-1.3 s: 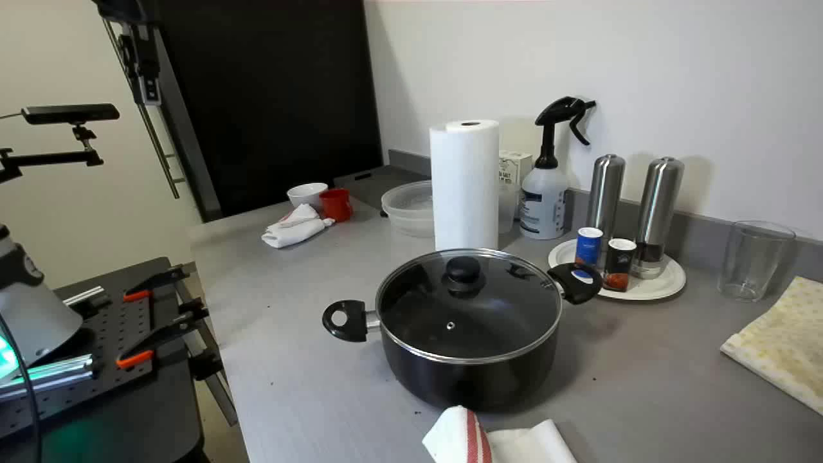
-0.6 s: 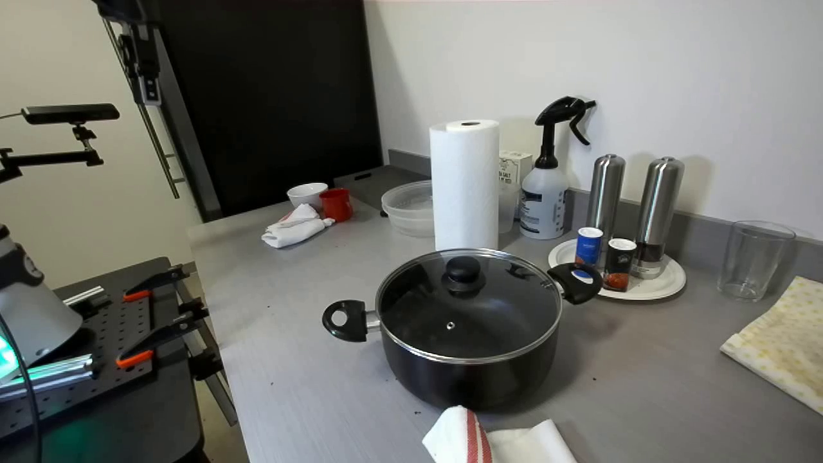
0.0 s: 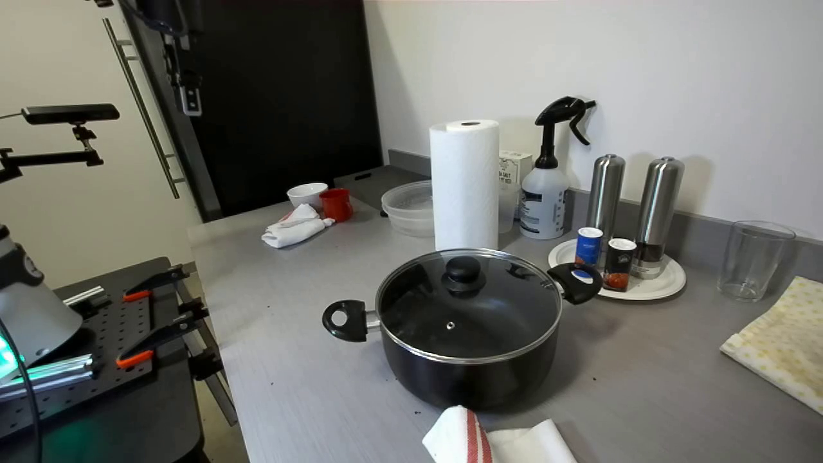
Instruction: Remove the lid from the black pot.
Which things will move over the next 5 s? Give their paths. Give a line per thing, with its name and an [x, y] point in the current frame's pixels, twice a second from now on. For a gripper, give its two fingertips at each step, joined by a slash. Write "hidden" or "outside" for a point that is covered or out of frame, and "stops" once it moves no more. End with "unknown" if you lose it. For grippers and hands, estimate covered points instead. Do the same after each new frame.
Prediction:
glass lid with black knob: [468, 302] [468, 302] [468, 302] [468, 302] [468, 302] [468, 302] [468, 302] [468, 302] [469, 301] [469, 281] [461, 256]
gripper: [194, 115]/[187, 113] [251, 129]/[245, 120] [306, 149]/[305, 133] [375, 184]/[375, 156] [430, 221]/[425, 188] [465, 253]/[457, 217] [466, 281]/[457, 243] [467, 288]/[459, 251] [468, 285]/[464, 264] [468, 283]/[464, 262] [463, 230]/[456, 214]

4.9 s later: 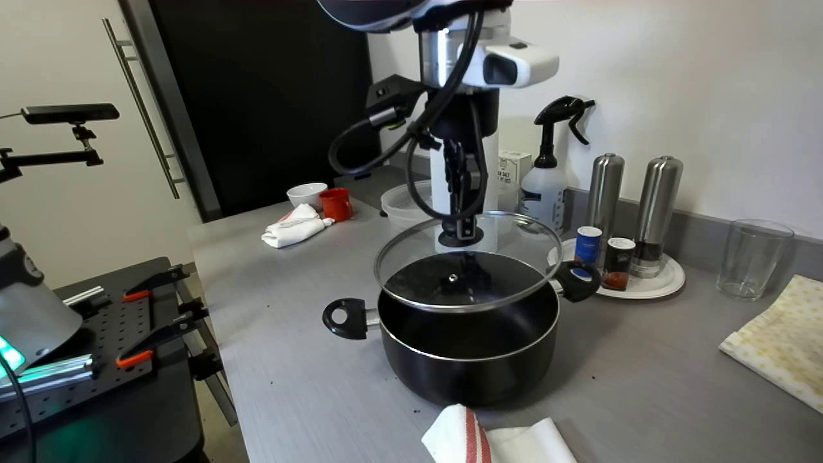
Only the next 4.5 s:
glass lid with black knob: [468, 258] [417, 237] [365, 215] [329, 229] [311, 254] [313, 281] [317, 291] [319, 294] stops
gripper: [467, 240]/[460, 222] [420, 197]/[412, 186] [372, 197]/[361, 190] [335, 209]/[322, 206] [319, 237]/[305, 233] [323, 268]/[309, 262] [327, 279]/[312, 272] [327, 280]/[313, 273] [327, 281]/[313, 273] [337, 277]/[312, 265]

